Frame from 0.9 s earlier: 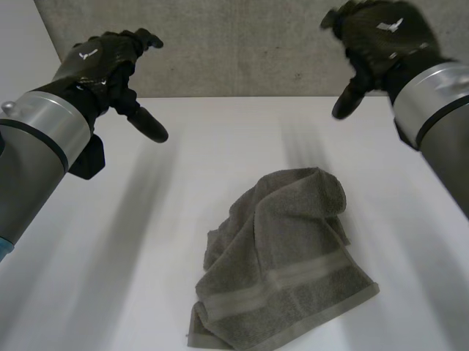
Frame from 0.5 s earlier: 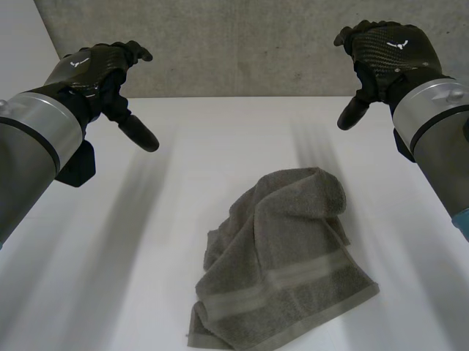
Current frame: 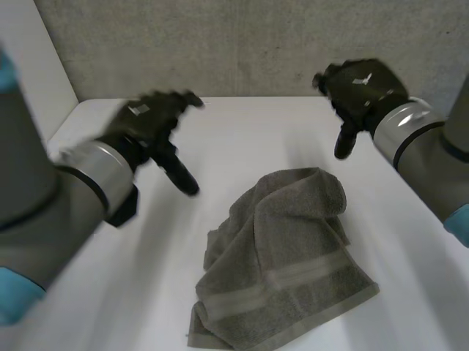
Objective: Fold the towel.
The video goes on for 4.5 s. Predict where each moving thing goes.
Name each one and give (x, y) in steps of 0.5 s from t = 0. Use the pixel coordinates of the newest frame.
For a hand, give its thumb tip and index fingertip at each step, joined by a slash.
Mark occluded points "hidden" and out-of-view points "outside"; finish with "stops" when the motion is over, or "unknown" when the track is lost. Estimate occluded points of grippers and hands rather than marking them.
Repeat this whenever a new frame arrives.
gray towel: (278, 259) (293, 246) (308, 233) (296, 237) (277, 245) (258, 254) (261, 253) (265, 249) (263, 242) (262, 235)
left robot hand: (195, 192)/(202, 105) (221, 206)/(232, 141) (248, 219)/(263, 178) (249, 223)/(264, 186) (244, 224)/(258, 187) (238, 225)/(252, 188) (239, 218)/(249, 190) (233, 216)/(244, 192) (218, 225)/(236, 192) (203, 234)/(228, 193)
right robot hand: (339, 156)/(314, 86) (360, 146)/(338, 98) (381, 137)/(362, 110) (363, 171)/(341, 140) (335, 215)/(309, 175) (307, 259)/(277, 210) (325, 271)/(298, 227) (347, 268)/(324, 231) (357, 255)/(336, 222) (366, 242)/(348, 212)

